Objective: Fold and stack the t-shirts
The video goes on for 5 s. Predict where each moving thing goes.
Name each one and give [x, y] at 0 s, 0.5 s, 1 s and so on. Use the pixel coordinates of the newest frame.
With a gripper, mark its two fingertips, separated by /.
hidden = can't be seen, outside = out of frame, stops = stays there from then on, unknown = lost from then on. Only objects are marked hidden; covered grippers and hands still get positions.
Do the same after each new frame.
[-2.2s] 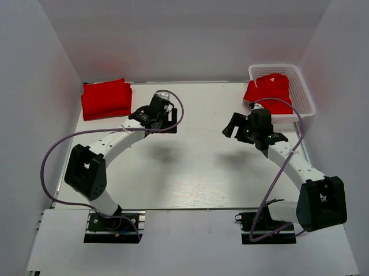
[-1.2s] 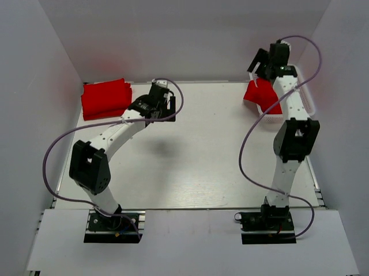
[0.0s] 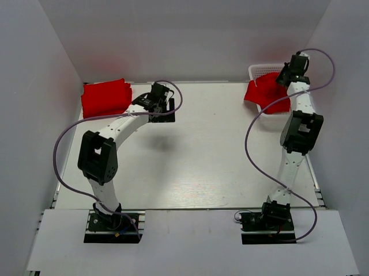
red t-shirt: [269, 93] [250, 59] [218, 106] [208, 153] [209, 154] [208, 152] [209, 149] stops
robot's left gripper: [152, 121]/[170, 120] [146, 122]/[165, 121] [132, 125]/[151, 121] [131, 143]/[149, 140] [155, 138]/[172, 138] [169, 140]/[174, 140] [167, 121]/[167, 121] [147, 104]/[149, 104] [148, 132]/[165, 133] [173, 167]/[187, 176] [173, 168]/[183, 175]
robot's right gripper: [279, 80]/[279, 80] [275, 20]/[276, 19] [225, 71]/[232, 68] [229, 119]/[245, 121] [226, 168]/[242, 170] [221, 167]/[237, 170] [227, 143]/[243, 147] [230, 122]/[246, 124] [239, 141]/[256, 145] [240, 156]/[258, 160] [240, 158]/[258, 163]

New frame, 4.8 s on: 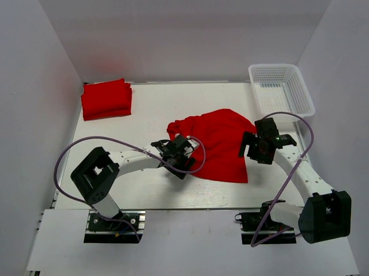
red t-shirt: [209, 147] [210, 146] [211, 146] [212, 145] [211, 143] [211, 121] [225, 89] [222, 87] [209, 114] [202, 147] [192, 135]
robot's left gripper: [173, 168]/[184, 176] [178, 169]/[180, 170] [178, 170]/[178, 170] [177, 169]/[177, 169] [176, 168]/[176, 168] [160, 105]/[160, 105] [116, 44]/[116, 44] outside [80, 0]/[80, 0] [151, 67]/[151, 67] [159, 81]/[159, 81]
robot's right gripper: [240, 156]/[258, 161] [240, 161]/[258, 167] [236, 171]/[253, 177] [234, 174]/[246, 179] [238, 175]/[238, 175] [270, 92]/[270, 92] [334, 39]/[334, 39] outside [340, 55]/[340, 55] [247, 94]/[247, 94] [236, 85]/[236, 85]

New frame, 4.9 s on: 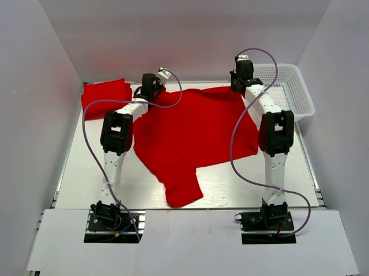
red t-shirt: [192, 135] [192, 134] [192, 133] [194, 136] [195, 139] [195, 143] [195, 144] [194, 144] [192, 144] [190, 145] [189, 145]
robot's left gripper: [156, 87]/[156, 87] [157, 75]/[157, 75] [152, 85]/[152, 85] [149, 105]/[149, 105] [152, 127]/[152, 127] [157, 147]/[157, 147] [153, 146]/[169, 148] [153, 127]/[170, 126] [148, 127]/[163, 123] [147, 134]/[162, 128] [150, 125]/[164, 119]
robot's right gripper: [235, 87]/[235, 87] [235, 80]/[235, 80] [238, 79]/[238, 79] [243, 79]/[243, 79] [247, 86]/[247, 86] [248, 95]/[248, 95] [239, 98]/[256, 96] [223, 97]/[239, 94] [217, 107]/[232, 107] [227, 104]/[241, 108] [227, 104]/[241, 109]

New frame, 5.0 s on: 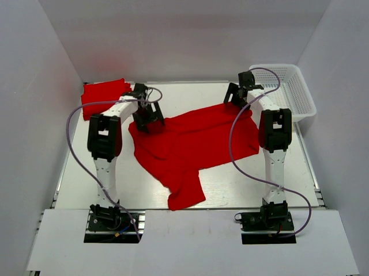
red t-shirt: [190, 147] [183, 132] [183, 131] [183, 130] [183, 130] [183, 130] [183, 130] [183, 130] [183, 130] [183, 130] [190, 137]
robot's left gripper: [148, 132]/[163, 125] [152, 104]/[166, 99] [147, 101]/[162, 98] [136, 135]/[155, 133] [140, 178]/[158, 176] [143, 178]/[159, 177] [152, 176]/[152, 176] [152, 176]/[152, 176] [151, 176]/[151, 176] [151, 177]/[151, 177] [150, 180]/[150, 180]
robot's right gripper: [226, 104]/[240, 109] [228, 103]/[242, 109] [225, 97]/[241, 99] [228, 127]/[246, 127] [234, 143]/[252, 146] [234, 142]/[251, 144] [235, 142]/[253, 145] [233, 142]/[250, 144] [233, 143]/[247, 145] [243, 145]/[243, 145] [255, 169]/[255, 169]

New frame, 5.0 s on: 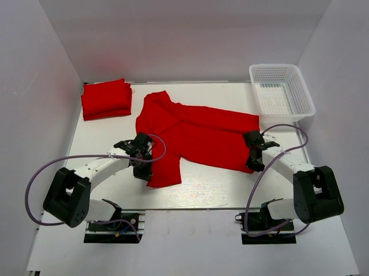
red t-shirt: [190, 137] [192, 134] [193, 129] [194, 125] [194, 122] [194, 122] [194, 122] [194, 122] [196, 121] [197, 129] [197, 135]
robot's left gripper: [150, 180]/[150, 180] [161, 146]/[161, 146] [160, 120]/[160, 120] [159, 98]/[159, 98] [152, 90]/[152, 90] [152, 97]/[158, 98] [143, 103]/[160, 105] [160, 119]/[172, 119] [159, 118]/[171, 117] [175, 100]/[185, 98] [185, 99]/[197, 98]
robot's right gripper: [255, 169]/[255, 169] [254, 159]/[254, 159] [256, 148]/[256, 148] [258, 140]/[258, 140] [260, 134]/[260, 134] [256, 131]/[261, 133] [247, 128]/[263, 135] [232, 127]/[249, 131] [227, 126]/[242, 130] [203, 155]/[217, 154] [183, 183]/[193, 177]

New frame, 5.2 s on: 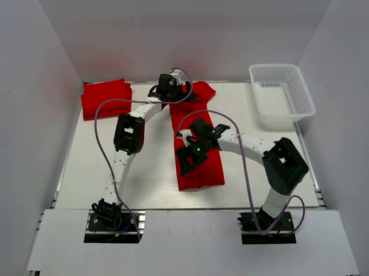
robot's left gripper: [184, 99]/[196, 98] [162, 83]/[178, 84] [179, 138]/[192, 141] [193, 162]/[203, 168] [195, 177]/[203, 185] [193, 178]/[201, 186] [192, 178]/[201, 186] [192, 178]/[201, 185] [192, 178]/[200, 185] [191, 178]/[200, 186] [190, 171]/[200, 179]
robot's right gripper: [181, 175]/[192, 168] [192, 117]/[208, 114] [194, 102]/[209, 101] [191, 90]/[205, 87] [189, 93]/[202, 86] [191, 94]/[201, 86] [190, 97]/[194, 93] [196, 91]/[196, 91] [202, 86]/[202, 86] [207, 88]/[211, 89] [206, 75]/[220, 74]

